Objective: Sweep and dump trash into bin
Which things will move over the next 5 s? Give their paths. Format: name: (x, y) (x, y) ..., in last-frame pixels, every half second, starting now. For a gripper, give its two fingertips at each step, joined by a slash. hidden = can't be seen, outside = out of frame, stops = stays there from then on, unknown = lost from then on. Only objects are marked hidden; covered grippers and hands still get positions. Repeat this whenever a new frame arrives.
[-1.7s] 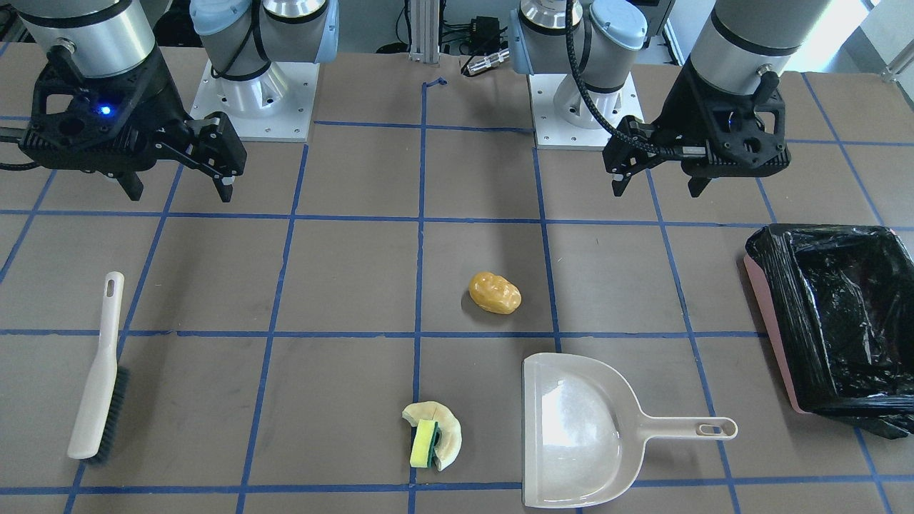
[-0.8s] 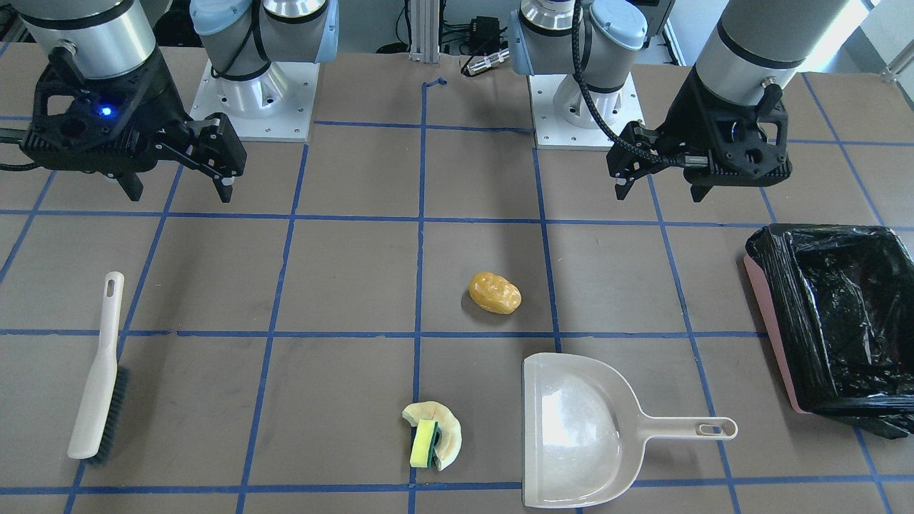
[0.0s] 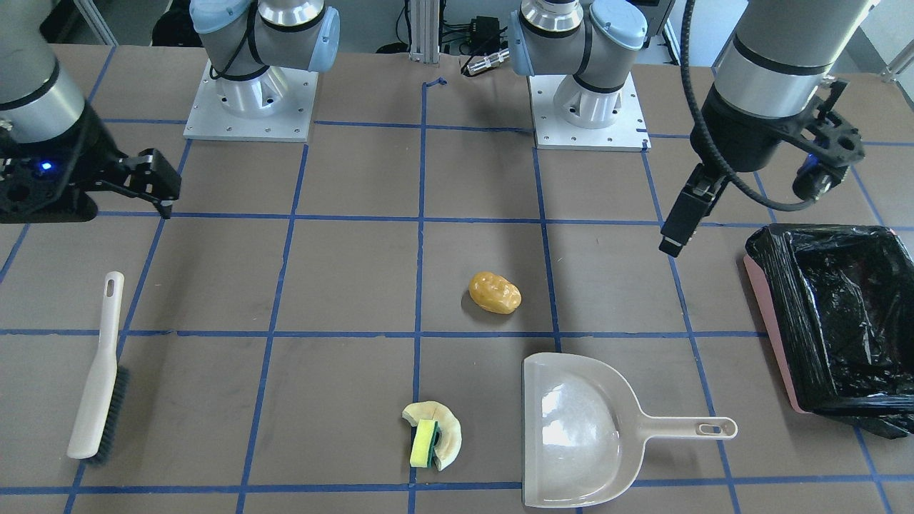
white hand brush: (101, 374) (101, 374) (101, 374) (101, 374) (101, 374) (101, 374) (101, 374) (100, 374) (154, 368) (223, 363) (302, 358)
beige dustpan: (597, 430) (597, 430) (597, 430) (597, 430) (597, 430) (597, 430) (596, 432) (594, 434) (576, 430) (564, 430) (555, 432)
robot's left gripper: (698, 210)/(668, 255) (714, 269)/(709, 326) (703, 359)/(708, 422) (701, 388)/(706, 450) (701, 403)/(709, 464) (705, 405)/(715, 465) (694, 412)/(703, 463) (682, 430)/(686, 451) (678, 434)/(681, 456) (644, 425)/(646, 447) (636, 424)/(639, 445)
robot's right gripper: (167, 214)/(89, 216) (103, 252)/(32, 261) (123, 269)/(64, 276) (144, 286)/(91, 291) (143, 291)/(93, 289) (139, 292)/(95, 292) (131, 293)/(106, 293) (125, 292)/(109, 292) (148, 280)/(130, 281) (250, 263)/(232, 262) (348, 254)/(332, 251)

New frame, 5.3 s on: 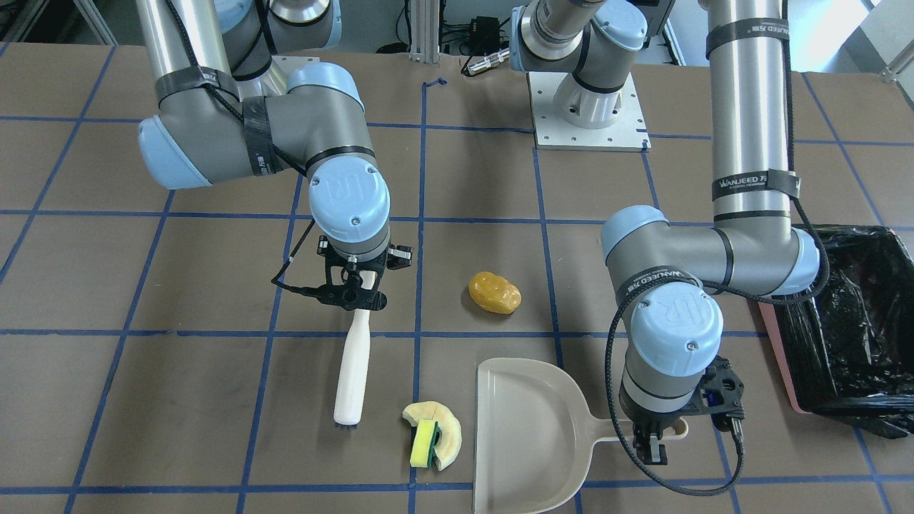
white hand brush: (356, 354) (386, 376) (434, 389) (460, 388) (474, 378) (421, 309) (405, 253) (428, 220) (463, 218) (490, 236) (516, 252)
beige dustpan: (550, 434) (550, 434) (550, 435) (550, 436) (550, 437) (544, 431) (572, 387) (591, 330) (586, 297) stops
yellow-brown potato: (494, 293) (494, 293) (494, 293) (494, 293) (494, 293) (494, 293) (494, 293) (494, 293) (496, 294) (509, 301) (541, 322)
yellow-green sponge: (424, 444) (424, 444) (465, 453) (499, 456) (527, 456) (522, 447) (549, 403) (569, 347) (565, 313) (563, 308) (573, 316)
pale curved peel: (438, 431) (438, 431) (483, 440) (517, 444) (542, 445) (537, 437) (564, 395) (582, 341) (577, 309) (574, 304) (582, 310)
robot's left gripper: (636, 424)/(640, 446) (636, 425)/(640, 446) (636, 425)/(640, 447) (638, 429)/(641, 451) (637, 429)/(640, 451) (632, 427)/(635, 449) (665, 393)/(667, 414) (684, 325)/(685, 344) (659, 290)/(660, 306) stops
robot's right gripper: (377, 264)/(362, 262) (406, 290)/(391, 288) (437, 303)/(421, 302) (497, 304)/(481, 305) (480, 287)/(464, 287) (444, 221)/(427, 219) (427, 161)/(412, 157) (469, 138)/(456, 131) (496, 144)/(483, 139) (526, 174)/(512, 171) (552, 192)/(539, 191)

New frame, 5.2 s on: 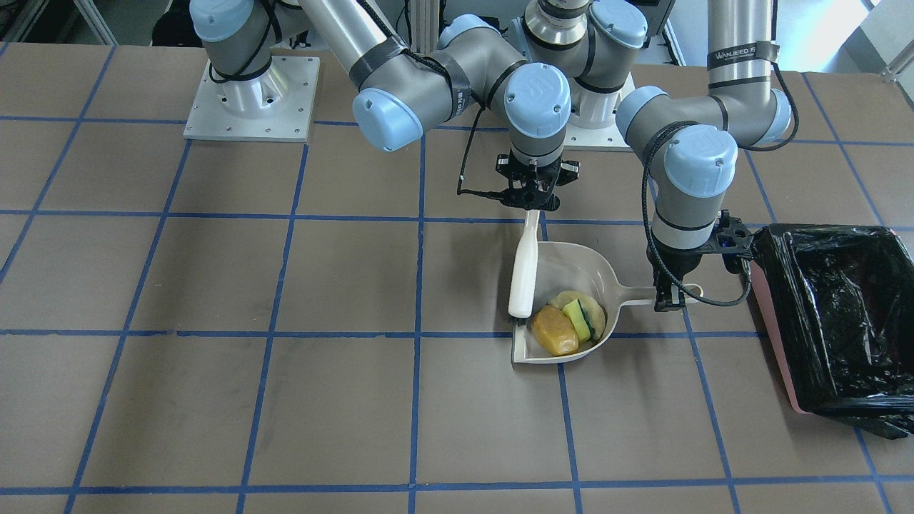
white hand brush: (526, 258) (455, 257) (377, 268) (281, 306) (185, 344) (108, 374) stops
beige dustpan: (580, 301) (582, 299) (612, 298) (700, 302) (788, 307) (866, 311) (903, 316) (907, 318) (910, 320) hidden hidden
yellow-brown potato: (554, 330) (555, 330) (588, 331) (690, 335) (793, 339) (880, 342) (908, 337) (891, 323) (881, 316) hidden hidden
yellow-green sponge: (577, 320) (579, 319) (613, 318) (713, 317) (813, 316) (891, 316) hidden hidden (888, 298) (837, 285) (808, 278)
pale curved peel: (586, 313) (588, 312) (618, 311) (709, 309) (799, 308) (877, 308) (908, 309) (907, 301) (893, 293) (861, 285) (843, 281)
robot's left gripper: (657, 295)/(659, 311) (658, 295)/(661, 311) (687, 295)/(690, 314) (769, 301)/(777, 321) (894, 290)/(909, 310) outside outside outside outside outside outside
robot's right gripper: (543, 185)/(529, 183) (491, 169)/(477, 166) (382, 168)/(365, 166) (244, 198)/(225, 196) (172, 251)/(153, 249) (135, 288)/(116, 288) (122, 291)/(104, 292) (125, 296)/(108, 297) stops

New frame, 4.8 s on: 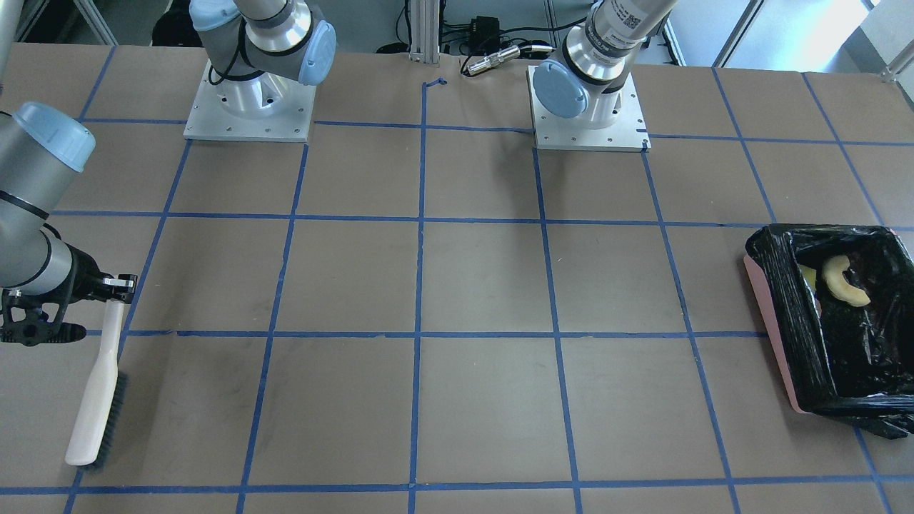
beige dustpan: hidden (910, 363) (872, 377) (789, 389) (693, 399) (638, 409) (623, 419) (609, 430) (608, 433) (608, 435) (601, 424)
robot's left gripper: outside outside outside outside (779, 396)/(784, 418) (725, 422)/(730, 444) (704, 426)/(708, 448) (696, 430)/(700, 452) (694, 430)/(698, 452) (693, 428)/(698, 449) (685, 414)/(690, 435)
robot's right gripper: (128, 297)/(111, 297) (137, 297)/(94, 296) (115, 279)/(51, 276) (47, 207)/outside (63, 160)/outside (174, 154)/(90, 146) (208, 156)/(127, 146) stops

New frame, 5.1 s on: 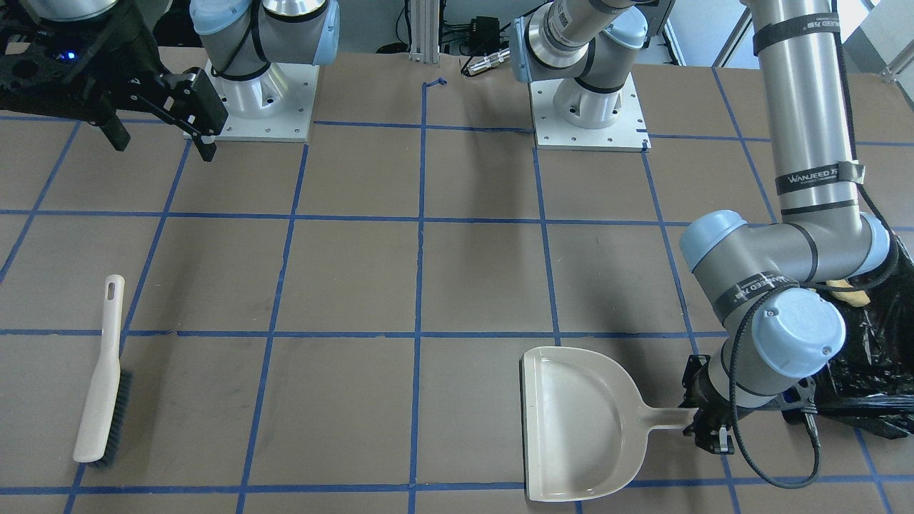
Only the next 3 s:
robot's left gripper: (684, 413)/(689, 434) (682, 409)/(686, 429) (680, 389)/(687, 424) (696, 371)/(694, 415) (749, 309)/(708, 345) (702, 231)/(644, 257) (689, 201)/(623, 213)

